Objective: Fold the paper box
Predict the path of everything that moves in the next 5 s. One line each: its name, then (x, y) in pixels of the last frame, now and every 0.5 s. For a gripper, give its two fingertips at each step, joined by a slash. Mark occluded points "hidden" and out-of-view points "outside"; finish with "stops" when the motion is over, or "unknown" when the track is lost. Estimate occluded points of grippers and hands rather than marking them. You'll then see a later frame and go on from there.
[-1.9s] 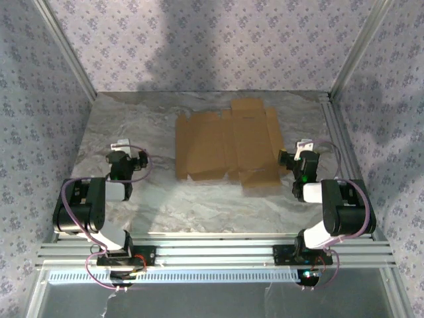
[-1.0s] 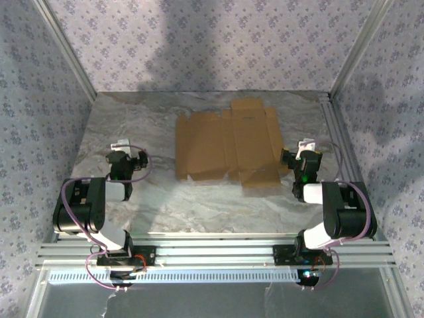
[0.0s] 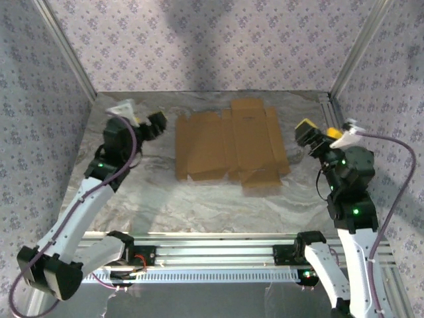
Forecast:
brown cardboard box: (231, 144) (231, 144) (231, 144) (231, 144) (231, 144) (229, 143) (227, 142) (217, 131) (201, 129) (189, 144) (188, 152)
robot's left gripper: (140, 120)/(161, 113) (220, 193)/(228, 190) (246, 196)/(257, 185) (223, 170)/(232, 162) (204, 159)/(214, 153) (202, 161)/(212, 156) (198, 163)/(208, 158) (188, 157)/(199, 151) (159, 122)/(174, 103) (171, 109)/(183, 86) (173, 112)/(177, 105)
robot's right gripper: (304, 120)/(327, 129) (276, 156)/(294, 163) (283, 164)/(299, 170) (285, 168)/(296, 178) (286, 164)/(291, 174) (281, 166)/(286, 174) (281, 162)/(287, 172) (270, 131)/(270, 131) (241, 115)/(241, 115) (228, 123)/(228, 123) (230, 123)/(230, 123)

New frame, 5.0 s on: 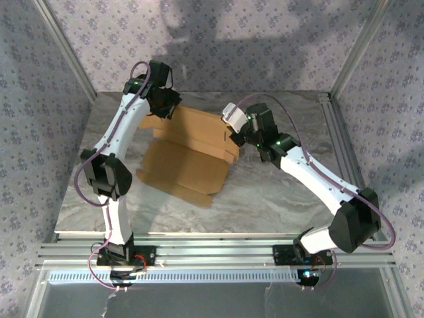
brown cardboard box: (188, 152) (185, 162) (187, 166) (188, 168) (187, 168) (187, 167) (200, 162) (212, 158) (218, 158) stops
robot's left gripper: (173, 113)/(177, 106) (172, 123)/(173, 122) (176, 129)/(177, 127) (176, 128)/(177, 127) (176, 126)/(177, 124) (176, 125)/(177, 123) (176, 126)/(183, 115) (155, 121)/(166, 112) (170, 120)/(183, 111) (180, 122)/(191, 114) (183, 125)/(191, 118)
robot's right gripper: (230, 122)/(230, 122) (228, 120)/(247, 111) (207, 140)/(216, 154) (199, 130)/(204, 145) (200, 125)/(203, 133) (202, 127)/(202, 131) (217, 125)/(217, 125) (231, 123)/(231, 123) stops

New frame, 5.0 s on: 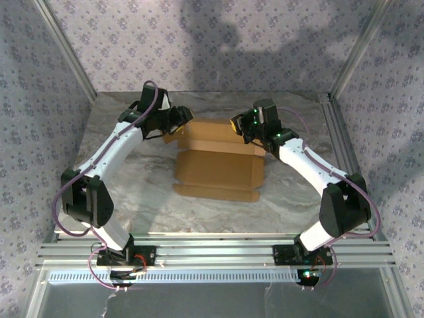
brown cardboard box: (219, 158) (221, 160) (220, 160) (219, 161) (219, 162) (226, 152) (226, 142) (224, 141) (224, 139) (225, 135) (229, 130)
robot's left gripper: (183, 125)/(191, 118) (185, 125)/(188, 121) (186, 128)/(191, 120) (189, 126)/(190, 124) (187, 129)/(191, 124) (161, 145)/(169, 140) (173, 139)/(184, 139) (176, 133)/(187, 135) (176, 122)/(186, 125) (179, 119)/(188, 124) (182, 109)/(191, 115)
robot's right gripper: (232, 121)/(232, 122) (233, 124)/(233, 125) (232, 125)/(232, 126) (232, 126)/(232, 126) (232, 127)/(232, 127) (249, 117)/(249, 117) (255, 109)/(255, 109) (254, 109)/(254, 109) (257, 110)/(257, 111) (261, 108)/(261, 109) (271, 108)/(271, 108)

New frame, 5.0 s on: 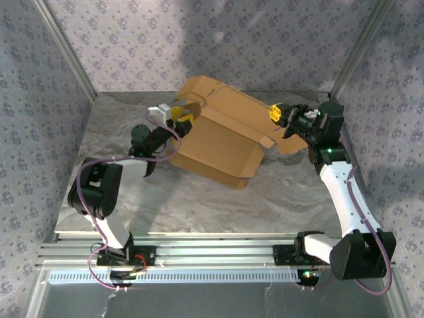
brown cardboard box: (229, 130) (228, 129) (229, 128) (232, 129) (236, 135) (243, 143) (241, 150) (248, 162) (248, 156) (252, 158) (252, 159)
robot's left gripper: (182, 109)/(191, 115) (174, 100)/(188, 111) (191, 103)/(197, 110) (199, 113)/(199, 113) (202, 115)/(202, 115) (212, 126)/(212, 126) (213, 129)/(220, 137) (157, 109)/(169, 111) (169, 132)/(175, 133) (186, 136)/(194, 141) (191, 143)/(196, 147)
robot's right gripper: (271, 108)/(271, 108) (277, 107)/(277, 108) (280, 107)/(280, 107) (280, 106)/(280, 106) (275, 109)/(275, 109) (272, 115)/(272, 115) (269, 121)/(269, 121) (262, 127)/(262, 127) (251, 114)/(251, 114) stops

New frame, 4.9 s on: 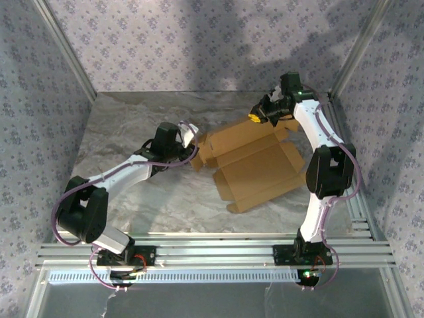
brown cardboard box: (252, 159) (252, 160) (251, 161) (251, 165) (252, 170) (252, 174) (253, 172) (252, 170) (252, 169) stops
robot's left gripper: (191, 143)/(197, 147) (196, 143)/(196, 143) (201, 143)/(201, 143) (196, 147)/(203, 146) (207, 144)/(214, 143) (211, 144)/(217, 143) (193, 144)/(202, 144) (162, 151)/(168, 150) (194, 158)/(199, 159) (202, 163)/(209, 165) (206, 163)/(213, 167)
robot's right gripper: (250, 116)/(250, 117) (250, 118)/(250, 118) (251, 119)/(251, 119) (249, 121)/(249, 121) (248, 125)/(248, 125) stops

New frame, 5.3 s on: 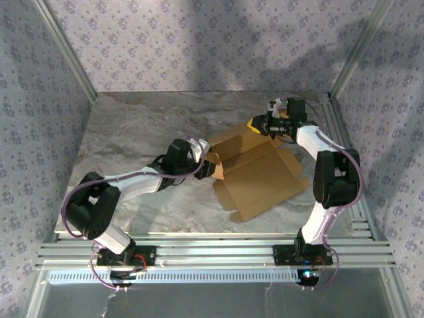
brown cardboard box: (256, 168) (256, 168) (256, 168) (253, 170) (250, 171) (248, 172) (246, 172) (245, 168) (242, 159) (235, 154) (231, 154)
robot's left gripper: (208, 162)/(215, 166) (210, 160)/(218, 163) (208, 156)/(217, 159) (208, 156)/(212, 156) (207, 151)/(210, 151) (207, 147)/(207, 147) (205, 146)/(206, 146) (205, 145)/(206, 146) (199, 145)/(200, 145) (186, 146)/(187, 146) (182, 147)/(182, 147)
robot's right gripper: (248, 125)/(248, 125) (248, 125)/(248, 125) (248, 125)/(248, 125) (250, 127)/(250, 127) (250, 128)/(250, 128) (251, 128)/(251, 128) (251, 130)/(251, 130) (252, 130)/(252, 130) (249, 130)/(253, 136) (269, 118)/(273, 127) (262, 107)/(266, 115)

